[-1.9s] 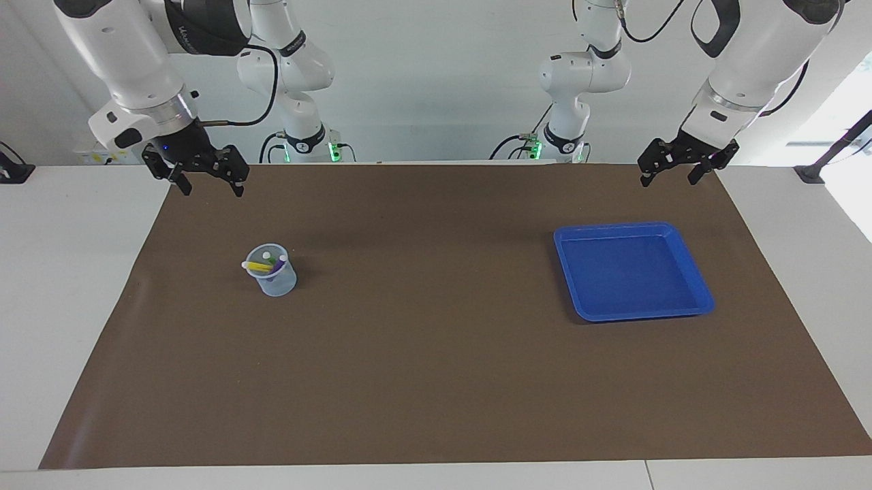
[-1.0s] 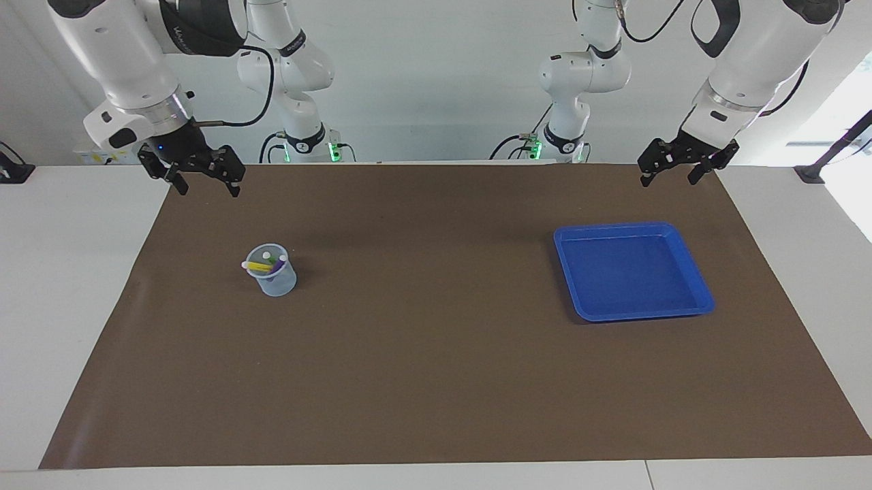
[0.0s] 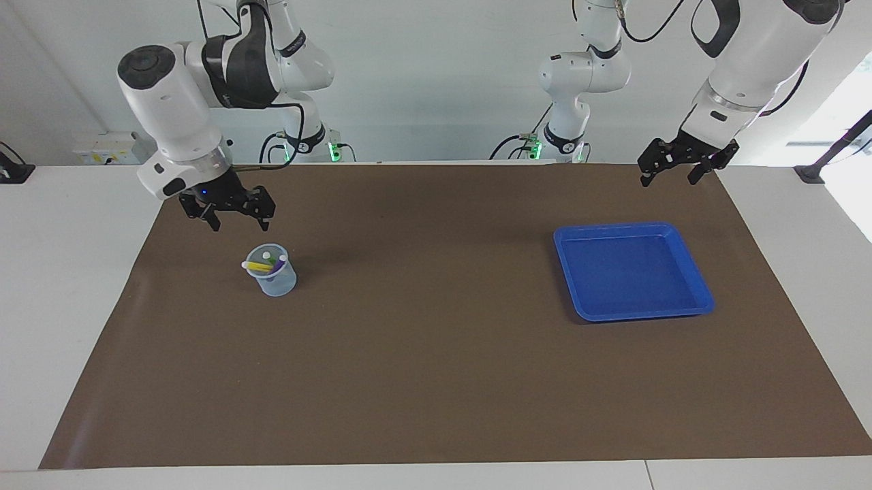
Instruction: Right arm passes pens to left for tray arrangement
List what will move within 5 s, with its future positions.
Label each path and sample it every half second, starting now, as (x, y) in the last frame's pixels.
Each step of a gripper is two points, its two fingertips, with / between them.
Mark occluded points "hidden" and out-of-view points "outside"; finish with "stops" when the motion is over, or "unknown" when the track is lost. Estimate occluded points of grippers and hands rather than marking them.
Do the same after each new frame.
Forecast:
green pen: (274, 270) (274, 270) (274, 270) (273, 270) (271, 266) (264, 236) (323, 229) (427, 219) (498, 215) (523, 219) (534, 208)
robot's left gripper: (647, 183)/(691, 180) (647, 183)/(691, 180) (647, 183)/(691, 180) (647, 183)/(691, 180) (647, 183)/(691, 180) (646, 183)/(690, 180) (643, 182)/(687, 180) (631, 181)/(671, 174) (610, 196)/(623, 171) (602, 208)/(582, 176) (588, 221)/(562, 188)
robot's right gripper: (219, 229)/(265, 228) (238, 257)/(279, 254) (245, 260)/(283, 256) (261, 259)/(270, 258) (257, 256)/(265, 255) (246, 225)/(254, 224) (302, 220)/(309, 221) (400, 210)/(404, 212) (474, 204)/(478, 208) (497, 207)/(500, 211) (515, 190)/(519, 194)

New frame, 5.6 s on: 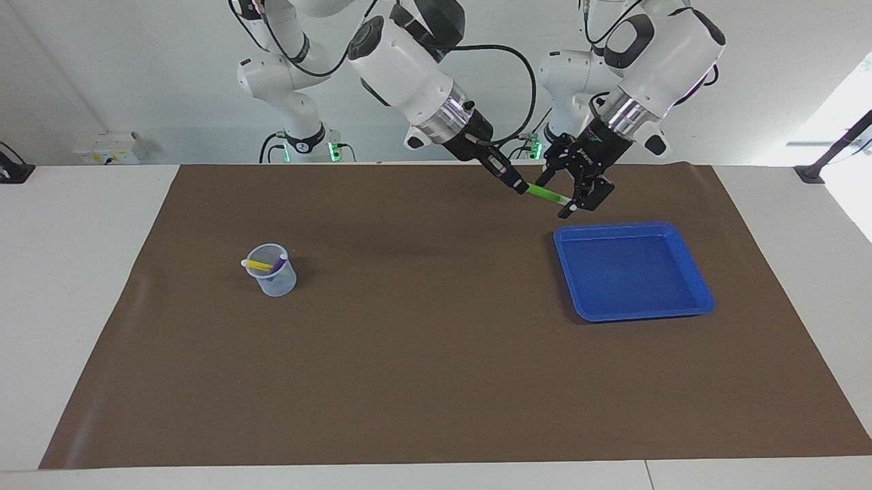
green pen: (546, 195) (548, 195) (548, 195) (548, 195) (548, 195) (549, 196) (561, 200) (590, 208) (621, 241) (617, 256) (613, 270)
robot's left gripper: (563, 216)/(541, 187) (560, 214)/(542, 189) (557, 210)/(543, 191) (549, 203)/(545, 197) (549, 203)/(545, 197) (553, 205)/(549, 198) (565, 209)/(561, 203) (593, 216)/(595, 212) (619, 247)/(625, 245) (614, 278)/(621, 277) (610, 279)/(616, 279)
robot's right gripper: (521, 185)/(524, 189) (521, 184)/(525, 188) (521, 185)/(525, 189) (521, 186)/(525, 190) (521, 186)/(525, 190) (509, 183)/(524, 197) (435, 208)/(462, 226) (356, 233)/(394, 246) (290, 251)/(333, 258) (256, 243)/(302, 248) (226, 236)/(275, 239)

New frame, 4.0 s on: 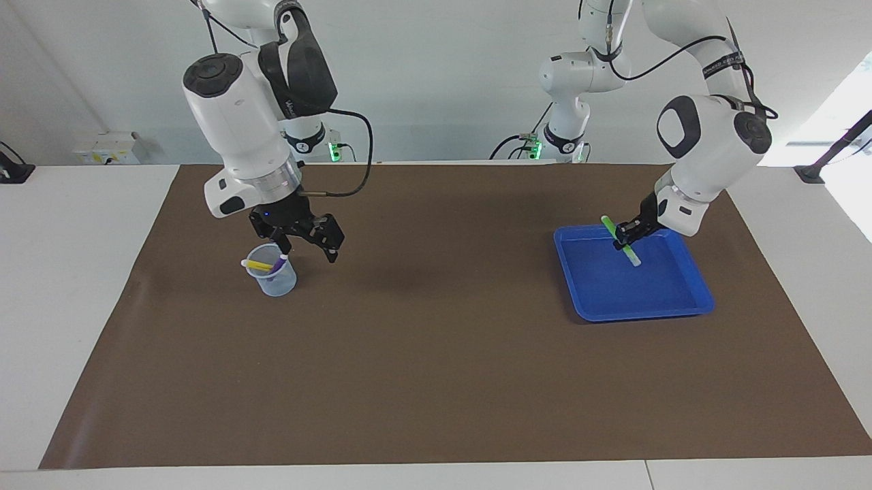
green pen: (621, 241) (617, 255) (613, 270) (611, 272) (606, 277) stops
robot's left gripper: (618, 246)/(624, 244) (614, 277)/(621, 277) (610, 279)/(617, 279) (608, 278)/(615, 278) (598, 276)/(627, 275) (597, 276)/(630, 274) (605, 268)/(639, 265) (614, 245)/(648, 238) (623, 238)/(632, 235) (632, 248)/(632, 248) (645, 261)/(645, 261)
robot's right gripper: (291, 251)/(334, 258) (257, 243)/(302, 248) (227, 236)/(276, 239) (220, 220)/(269, 224) (216, 204)/(264, 209) (208, 201)/(256, 204) (207, 226)/(254, 226) (210, 247)/(251, 240) (226, 257)/(261, 242) (234, 268)/(265, 251) (237, 269)/(265, 253)

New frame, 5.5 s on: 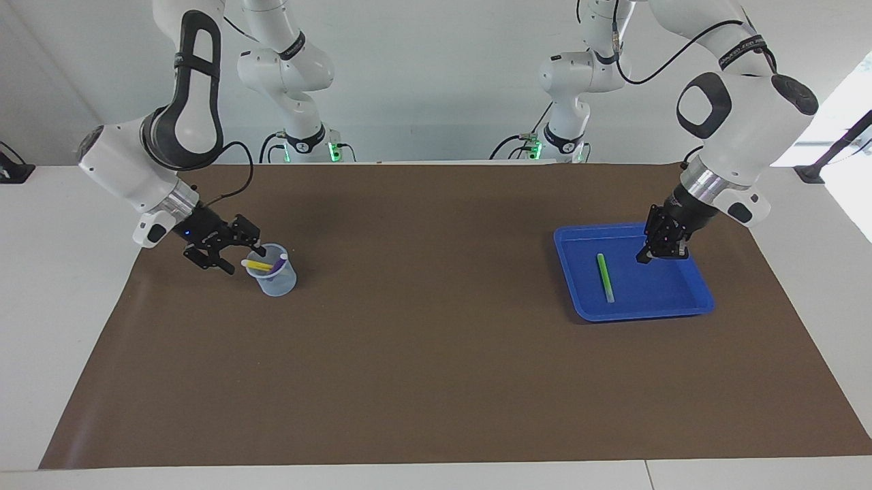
yellow pen: (264, 268) (264, 268) (264, 268) (266, 267) (266, 267) (267, 265) (267, 262) (268, 260) (282, 260) (281, 242) (327, 223)
robot's left gripper: (644, 261)/(644, 260) (635, 243)/(635, 243) (638, 235)/(639, 235) (628, 236)/(652, 232) (625, 235)/(657, 230) (638, 235)/(639, 235) (642, 242)/(642, 242) (648, 258)/(648, 257) (644, 256)/(644, 256) (636, 240)/(637, 240) (626, 242)/(650, 234)
robot's right gripper: (235, 271)/(264, 255) (242, 272)/(270, 256) (242, 269)/(269, 253) (249, 268)/(267, 257) (250, 268)/(268, 257) (253, 266)/(269, 256) (257, 263)/(272, 253) (258, 262)/(272, 252) (264, 258)/(270, 255) (253, 241)/(260, 238) (305, 214)/(312, 212)

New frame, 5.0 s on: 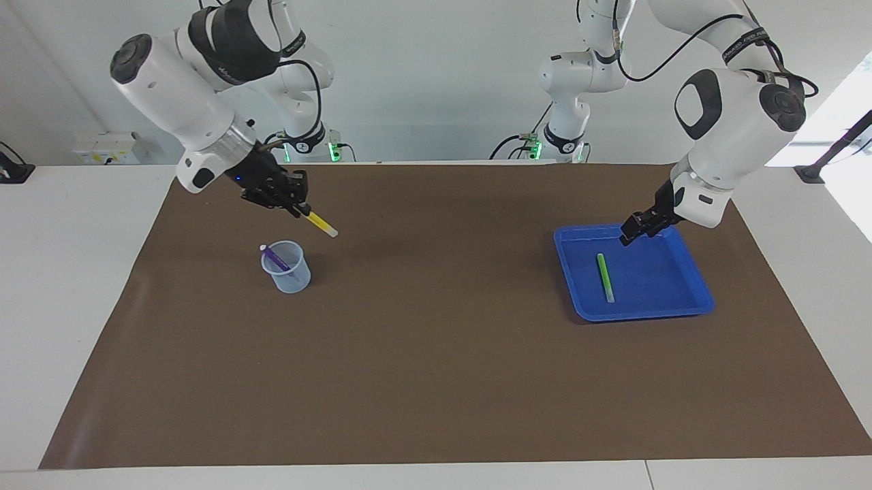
yellow pen: (320, 223) (417, 220) (491, 201) (532, 186) (535, 184) (536, 184) (538, 184) (538, 184) (537, 185) (536, 185) (553, 190)
robot's left gripper: (627, 242)/(648, 235) (619, 239)/(644, 223) (607, 218)/(605, 189) (577, 207)/(560, 174) (560, 209)/(542, 177) (550, 206)/(534, 177) (540, 201)/(531, 183) (540, 199)/(532, 183) (535, 192)/(532, 186) (536, 193)/(533, 187) (550, 197)/(547, 191)
robot's right gripper: (299, 215)/(306, 213) (400, 211)/(406, 211) (479, 191)/(484, 193) (509, 178)/(513, 180) (512, 176)/(517, 178) (512, 177)/(517, 178) (514, 175)/(519, 177) (514, 176)/(519, 177) (514, 179)/(518, 181) (498, 186)/(514, 189) (423, 215)/(459, 221)

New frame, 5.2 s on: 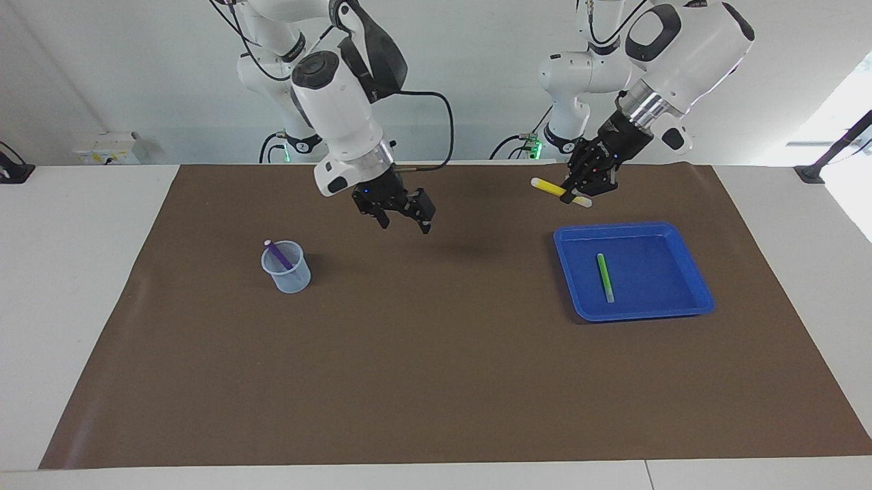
yellow pen: (561, 192) (612, 205) (636, 232) (643, 256) (642, 265) (638, 269) stops
purple pen: (285, 261) (285, 261) (285, 261) (285, 261) (285, 261) (285, 262) (286, 264) (286, 264) (286, 261) (296, 235) (357, 222)
robot's left gripper: (567, 201)/(564, 196) (615, 212)/(616, 208) (636, 239)/(642, 237) (642, 262)/(648, 261) (640, 270)/(647, 269) (637, 274)/(647, 272) (630, 274)/(663, 268) (637, 267)/(669, 258) (634, 243)/(662, 228) (611, 225)/(627, 205) (609, 221)/(612, 195)
robot's right gripper: (385, 227)/(423, 232) (295, 247)/(335, 248) (251, 239)/(288, 241) (254, 242)/(283, 250) (260, 242)/(283, 255) (270, 245)/(282, 254) (271, 248)/(279, 254) (272, 251)/(276, 253) (269, 245)/(273, 247) (271, 217)/(277, 219) (344, 207)/(348, 209)

